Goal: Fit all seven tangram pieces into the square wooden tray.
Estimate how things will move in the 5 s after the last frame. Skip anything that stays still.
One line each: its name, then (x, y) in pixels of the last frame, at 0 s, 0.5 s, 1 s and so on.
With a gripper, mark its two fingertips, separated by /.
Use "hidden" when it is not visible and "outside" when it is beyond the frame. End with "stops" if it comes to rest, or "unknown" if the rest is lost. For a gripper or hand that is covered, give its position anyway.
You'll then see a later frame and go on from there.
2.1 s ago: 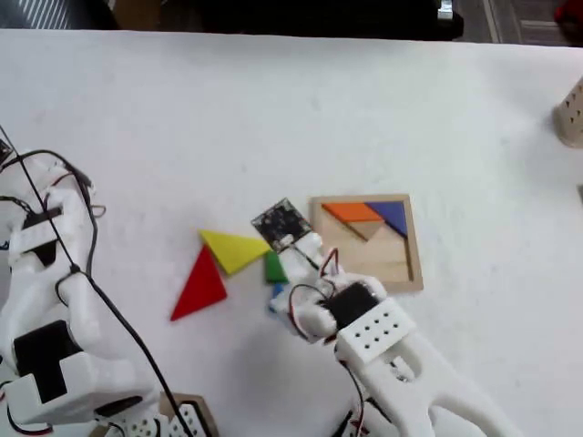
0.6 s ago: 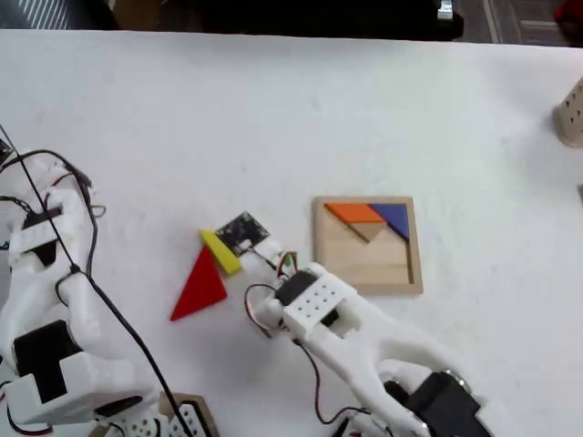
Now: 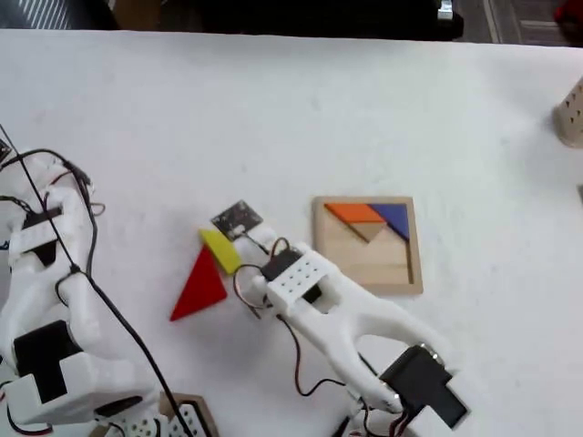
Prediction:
small blue triangle: hidden hidden hidden (393, 257) (394, 261) (392, 261) (394, 260) (400, 263) (404, 268) stops
right gripper: (270, 308)/(291, 284) (274, 300)/(292, 280) (332, 272)/(356, 262) (379, 250)/(406, 249) (380, 253)/(406, 251) (377, 251)/(404, 249) (377, 250)/(404, 249) (385, 254)/(412, 254) (390, 259)/(416, 260) (389, 260)/(417, 261) (378, 256)/(413, 255)

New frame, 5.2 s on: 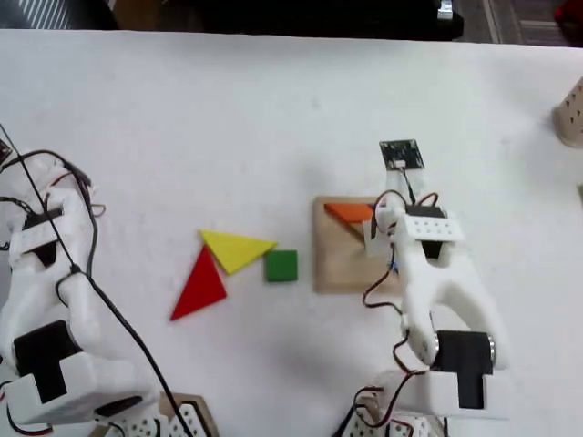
right gripper: (374, 254)/(411, 252) (372, 253)/(407, 250) (347, 257)/(384, 246) (291, 285)/(319, 259) (269, 294)/(298, 264) (263, 292)/(293, 261) (258, 289)/(289, 258) (253, 286)/(285, 254) (306, 270)/(338, 248) (355, 259)/(387, 246) (357, 263)/(388, 248)

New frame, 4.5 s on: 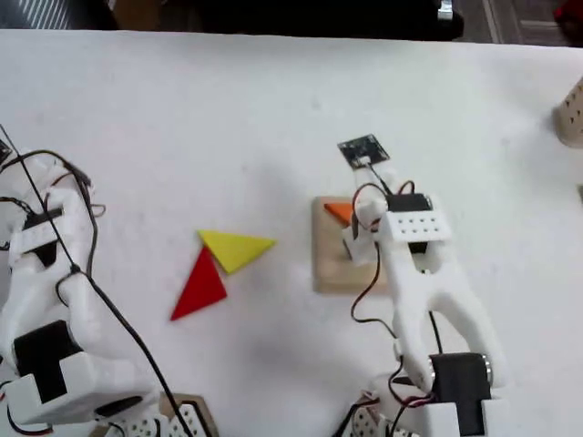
left gripper: (79, 181)/(89, 183) (79, 181)/(89, 183) (79, 181)/(89, 183) (96, 181)/(108, 181) (186, 184)/(200, 187) (283, 219)/(292, 226) (340, 241)/(345, 249) (358, 247)/(364, 255) (370, 245)/(375, 253) (381, 241)/(387, 249) (367, 247)/(372, 255)
right gripper: (355, 259)/(387, 246) (357, 263)/(388, 248) (358, 266)/(389, 250) (383, 268)/(415, 263) (424, 280)/(451, 285) (432, 285)/(456, 291) stops

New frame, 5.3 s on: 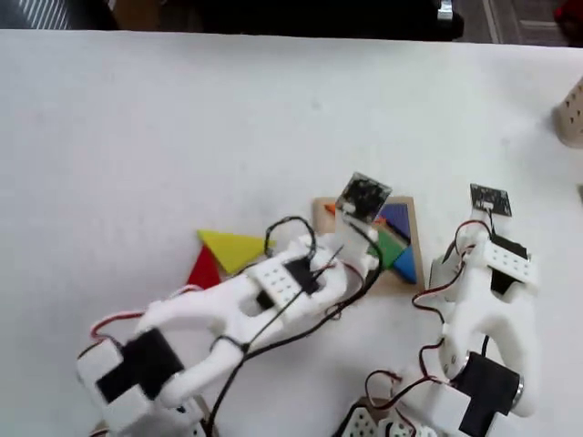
green square: (388, 249) (388, 249) (390, 246) (391, 243) (393, 241) (393, 240) stops
left gripper: (354, 251)/(360, 259) (373, 260)/(379, 268) (372, 253)/(377, 261) (370, 245)/(375, 253) (367, 238)/(373, 246) (363, 232)/(369, 240) (363, 226)/(368, 234) (353, 226)/(359, 234) (231, 199)/(243, 205) (140, 204)/(154, 203) (93, 214)/(106, 212)
right gripper: (433, 288)/(456, 295) (433, 288)/(456, 295) (433, 288)/(456, 295) (433, 288)/(456, 295) (433, 288)/(456, 295) (433, 288)/(456, 295) (433, 288)/(456, 295) (433, 288)/(456, 295) (433, 288)/(456, 295) (412, 279)/(442, 277) (373, 271)/(409, 250)

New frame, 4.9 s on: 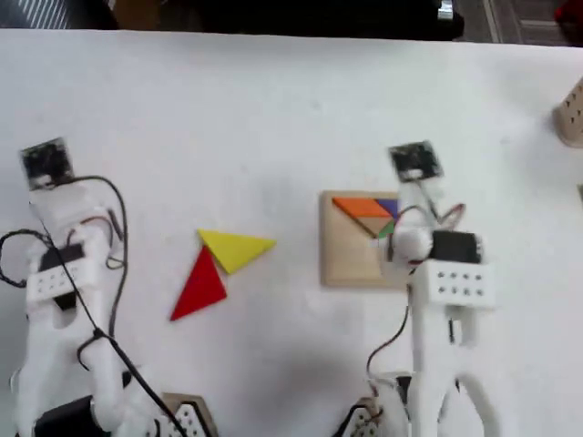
left gripper: (97, 214)/(110, 212) (78, 214)/(90, 213) (58, 214)/(70, 213) stops
right gripper: (385, 267)/(424, 252) (326, 286)/(352, 243) (266, 306)/(280, 234) (238, 302)/(246, 230) (238, 292)/(244, 230) (232, 289)/(242, 230) (224, 287)/(240, 230) (231, 270)/(246, 224) (241, 255)/(257, 223) (233, 262)/(249, 224) (212, 276)/(233, 224)

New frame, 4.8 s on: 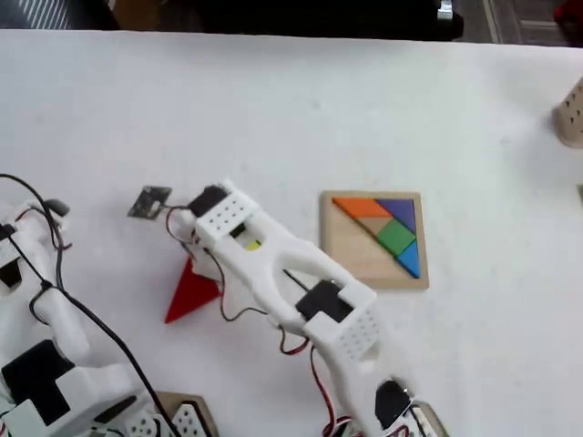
large yellow triangle: (231, 241) (230, 243) (234, 234) (273, 215) (295, 203) (291, 201) (287, 199) (288, 199) (286, 198) hidden hidden
right gripper: (215, 278)/(234, 225) (208, 274)/(232, 223) (218, 269)/(239, 218) (254, 245)/(277, 199) (274, 230)/(299, 186) (272, 228)/(296, 185) (270, 226)/(293, 184) (273, 220)/(296, 183) (266, 213)/(295, 182) (246, 205)/(285, 182) (241, 201)/(285, 181)

